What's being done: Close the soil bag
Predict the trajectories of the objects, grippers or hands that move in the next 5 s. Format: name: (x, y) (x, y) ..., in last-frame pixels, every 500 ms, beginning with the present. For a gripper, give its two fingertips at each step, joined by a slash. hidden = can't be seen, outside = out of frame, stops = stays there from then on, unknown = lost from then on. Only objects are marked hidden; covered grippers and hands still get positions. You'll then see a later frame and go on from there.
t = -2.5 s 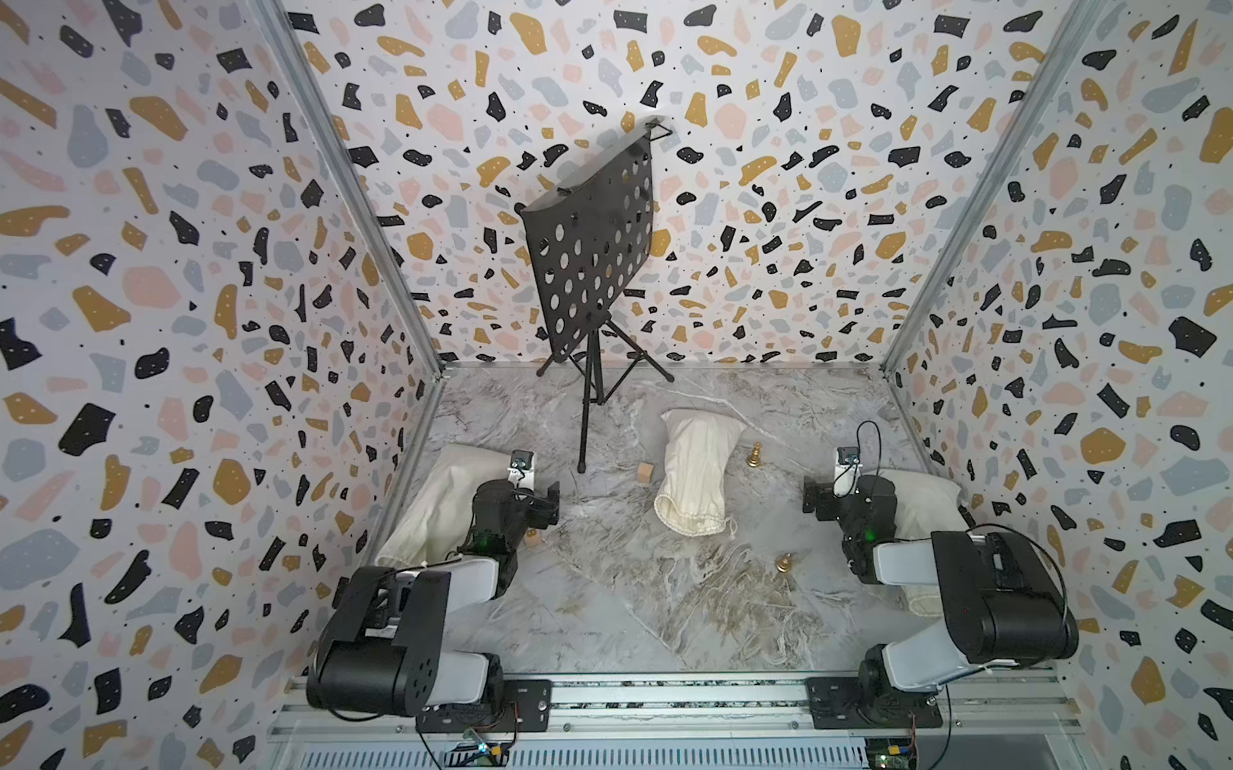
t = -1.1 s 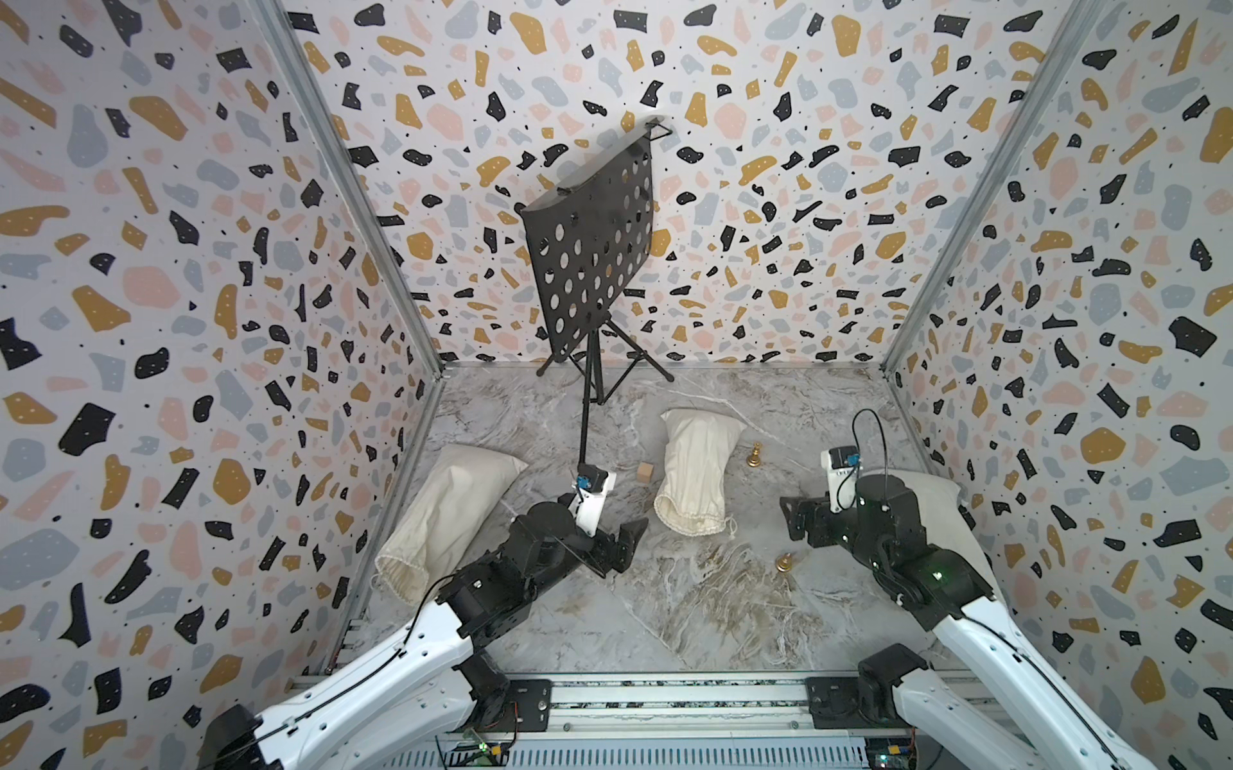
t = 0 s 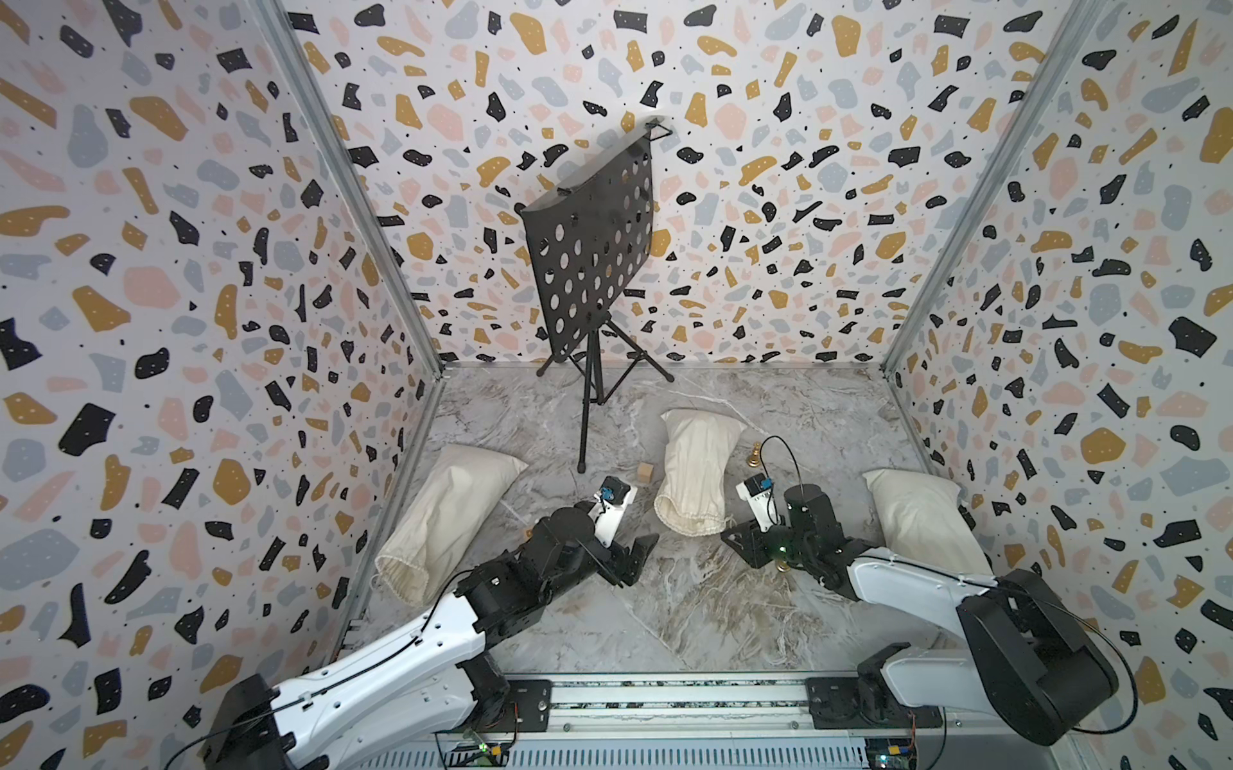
cream drawstring cloth bag: (696, 474) (697, 456) (700, 451) (703, 447) (703, 440) (704, 434) (698, 441) (683, 456) stops
robot's left gripper: (617, 510)/(655, 538) (652, 469)/(685, 506) (707, 474)/(718, 492) (734, 474)/(741, 489) (749, 452)/(750, 452) (713, 422)/(717, 426) (658, 412)/(661, 413) (642, 444)/(658, 457) (665, 452)/(682, 475) (660, 437)/(679, 461) (672, 436)/(695, 466)
robot's right gripper: (716, 533)/(722, 531) (737, 486)/(737, 486) (737, 473)/(738, 473) (738, 473)/(739, 473) (749, 467)/(749, 467) (777, 444)/(777, 444) (769, 443)/(769, 443) (731, 431)/(732, 431) (722, 431)/(722, 431) (728, 428)/(729, 428) (732, 428)/(732, 427)

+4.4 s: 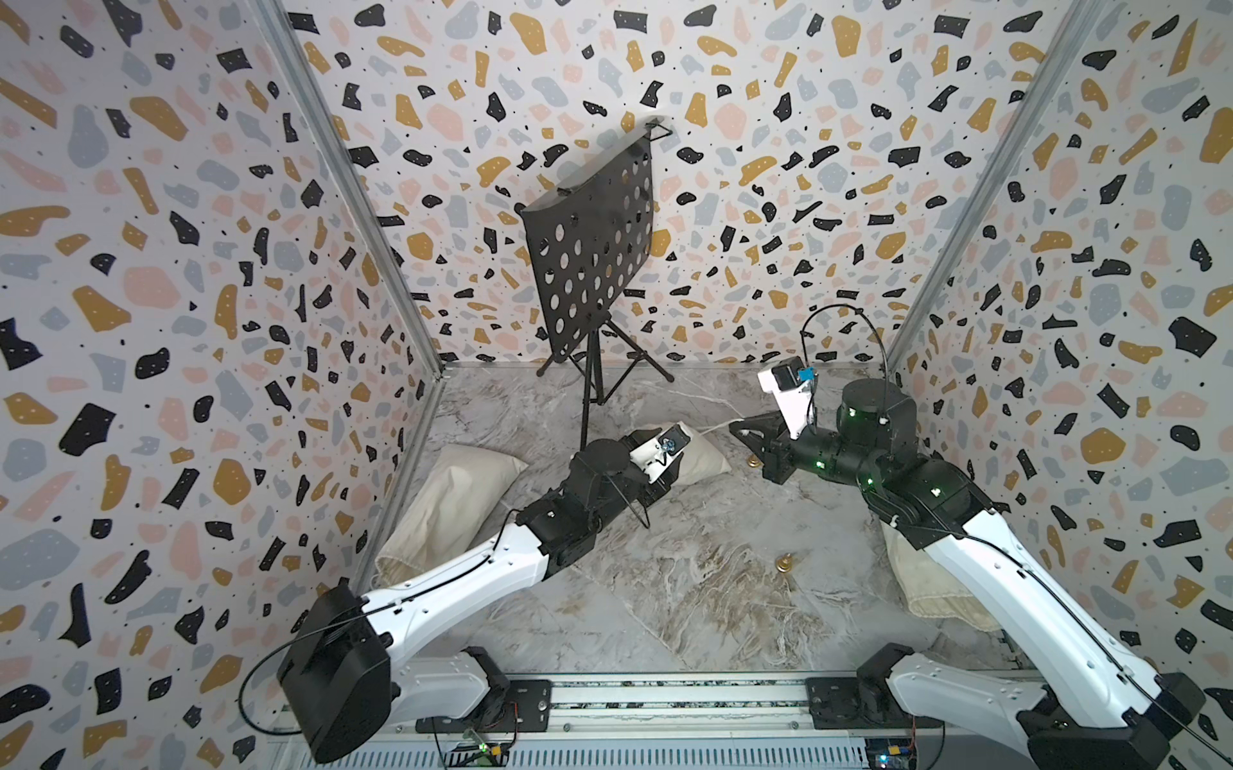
cream drawstring cloth bag: (682, 454) (684, 454) (686, 454) (668, 454) (662, 457) (662, 461) (659, 465) (657, 469) (641, 465) stops
robot's left gripper: (661, 433)/(680, 455) (667, 441)/(690, 472) (673, 437)/(674, 437) (640, 418)/(649, 425) (600, 429)/(608, 434) (636, 448)/(658, 473) (718, 459)/(731, 491) (750, 434)/(750, 434) (715, 385)/(715, 385) (699, 383)/(699, 383) (692, 381)/(692, 381)
robot's right gripper: (727, 429)/(728, 428) (730, 428)/(730, 428) (743, 429)/(743, 429) (780, 424)/(781, 423) (788, 414)/(789, 414) (739, 406)/(739, 406) (752, 406)/(753, 405) (748, 412)/(748, 412) (729, 460)/(761, 431) (676, 442)/(696, 418) (658, 409)/(661, 406)

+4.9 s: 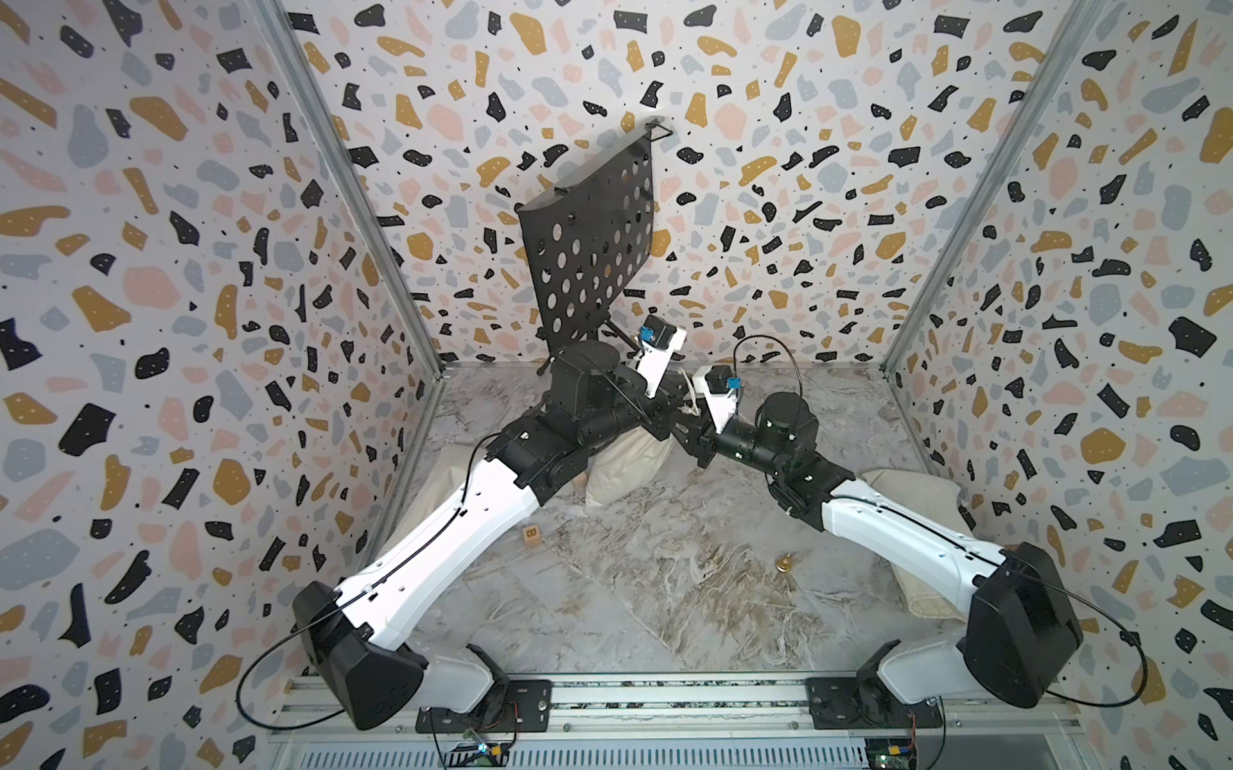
cream drawstring cloth bag: (630, 460) (645, 464) (660, 469) (652, 473) (643, 491) (642, 500) (640, 497) (640, 484) (647, 454) (652, 451) (648, 462)
robot's left gripper: (696, 382)/(696, 382) (666, 380)/(666, 380) (662, 365)/(662, 365) (661, 352)/(661, 352) (661, 354)/(661, 354) (653, 366)/(653, 366) (653, 366)/(653, 366) (655, 362)/(655, 362) (661, 351)/(661, 351) (654, 377)/(654, 377) (646, 375)/(646, 375)
robot's right gripper: (657, 415)/(664, 405) (648, 404)/(650, 402) (649, 400)/(654, 394) (657, 442)/(668, 429) (644, 432)/(659, 406) (645, 439)/(657, 411) (634, 430)/(639, 416) (635, 410)/(636, 408) (647, 394)/(650, 391) (662, 408)/(671, 402) (661, 458)/(680, 444)

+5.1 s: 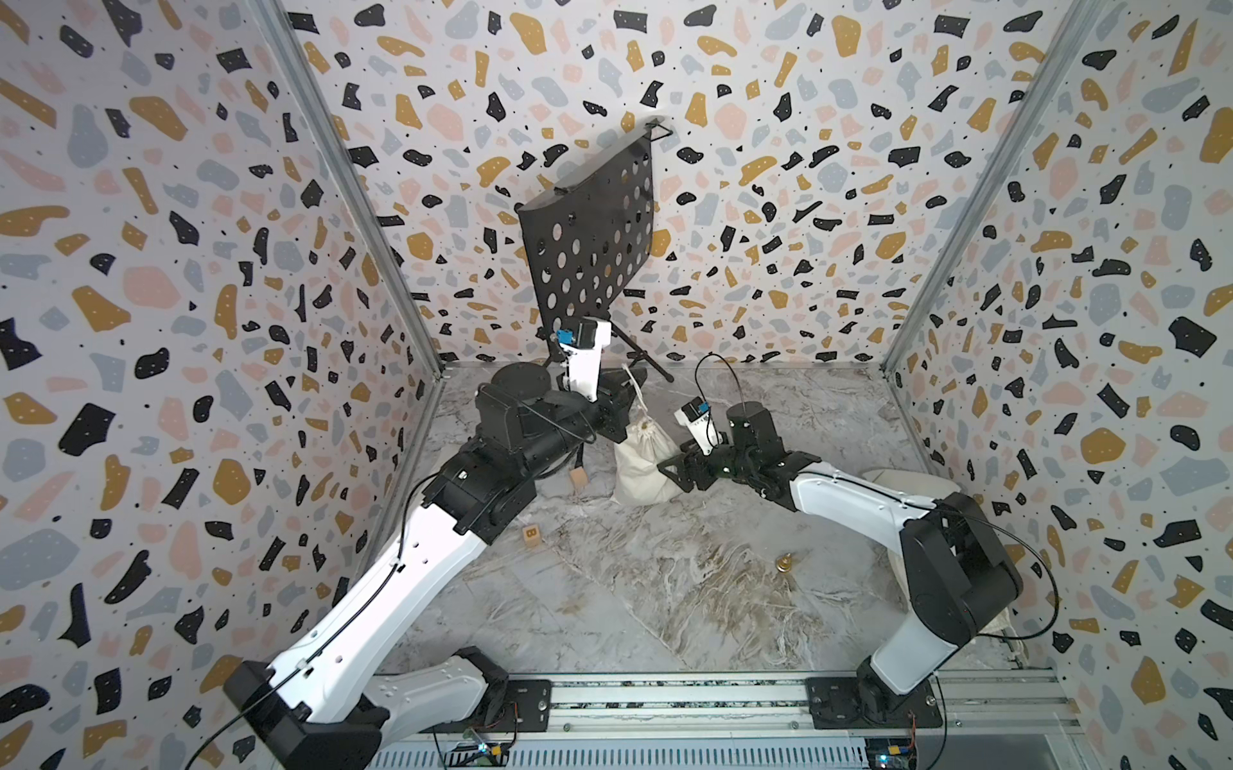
cream drawstring cloth bag: (647, 464) (642, 475) (690, 389) (700, 382) (711, 375) stops
cream drawstring cloth bag: (447, 516) (447, 516) (447, 516) (447, 516) (447, 516) (452, 514) (457, 512) (476, 504) (468, 501) (579, 490) (647, 476)
robot's left gripper: (646, 372)/(646, 372) (623, 391)/(623, 391) (566, 440)/(602, 441) (513, 483)/(565, 469) (411, 524)/(460, 486) (393, 562)/(432, 519) (427, 561)/(448, 528) (477, 508)/(477, 508) (467, 430)/(467, 430) (579, 433)/(579, 433) (657, 429)/(657, 429)
robot's right gripper: (655, 463)/(677, 446) (655, 437)/(656, 437) (701, 364)/(702, 364) (697, 400)/(729, 388) (695, 450)/(735, 433) (695, 468)/(735, 451) (694, 468)/(734, 451) (695, 468)/(735, 451) (706, 469)/(746, 449) (712, 482)/(749, 458) (682, 503)/(714, 473)

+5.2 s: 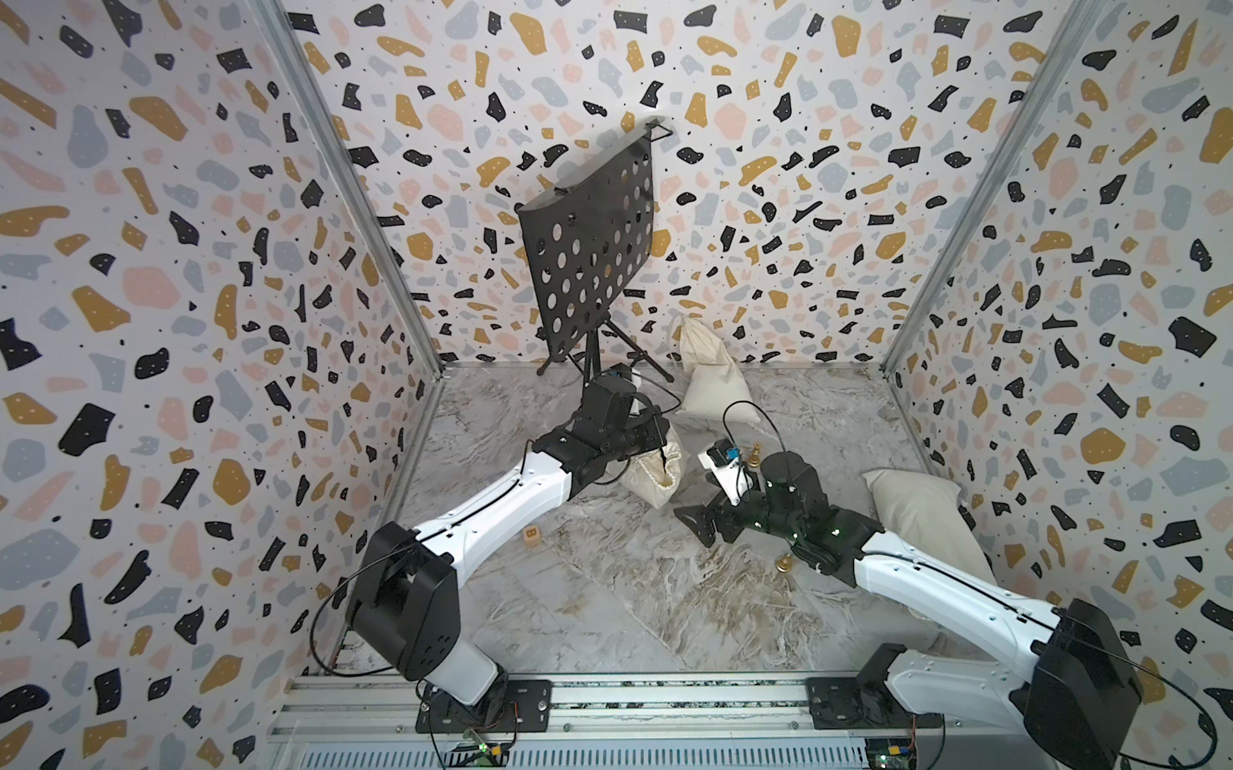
cream drawstring cloth bag: (649, 468) (651, 468) (647, 450) (655, 441) (655, 441) (659, 445) (660, 454) (662, 463) (663, 470) stops
robot's left gripper: (667, 423)/(667, 423) (670, 420)/(670, 420) (595, 403)/(624, 400) (611, 460)/(640, 464) (636, 451)/(653, 454) (626, 432)/(626, 432) (662, 383)/(662, 383) (671, 388)/(671, 388) (671, 386)/(671, 386) (674, 379)/(674, 379) (680, 374)/(681, 374)
robot's right gripper: (670, 511)/(701, 478) (666, 479)/(673, 472) (673, 459)/(673, 458) (674, 452)/(674, 452) (674, 453)/(674, 452) (694, 441)/(695, 440) (701, 437)/(726, 414) (663, 423)/(679, 403) (659, 399)/(662, 396) (675, 416)/(687, 402) (657, 406)/(669, 385)

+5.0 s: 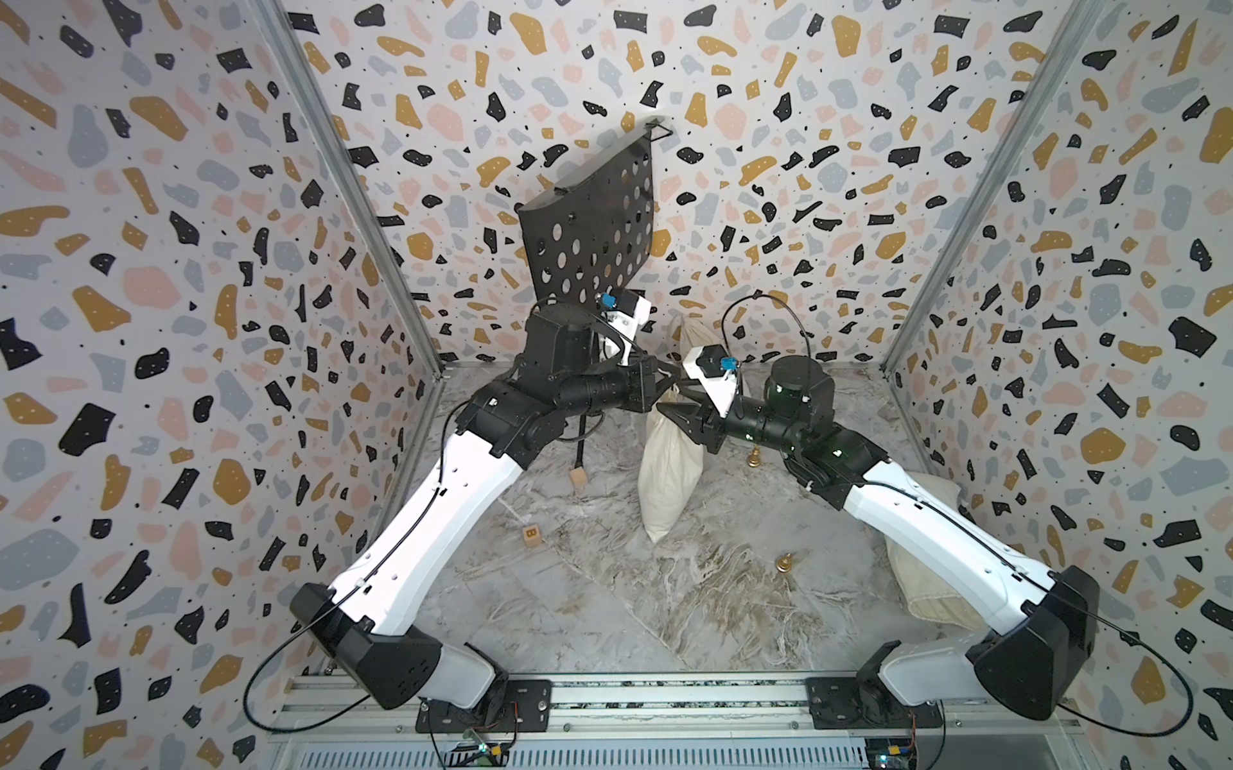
cream drawstring cloth bag: (670, 468) (683, 461) (696, 454) (707, 452) (717, 457) (726, 462) (698, 465) (669, 468) stops
robot's left gripper: (680, 374)/(681, 374) (657, 380)/(657, 380) (620, 369)/(620, 369) (647, 389)/(647, 389) (663, 381)/(663, 381) (660, 379)/(660, 379) (638, 366)/(638, 366) (636, 390)/(636, 390) (660, 370)/(660, 370) (664, 369)/(664, 369) (650, 384)/(650, 384)
robot's right gripper: (657, 406)/(669, 385) (648, 395)/(651, 391) (674, 391)/(681, 384) (704, 437)/(715, 428) (678, 427)/(697, 400) (695, 410)/(696, 409) (683, 396)/(689, 388) (685, 427)/(689, 422) (687, 438)/(707, 412) (670, 421)/(680, 407) (670, 409)/(672, 408)

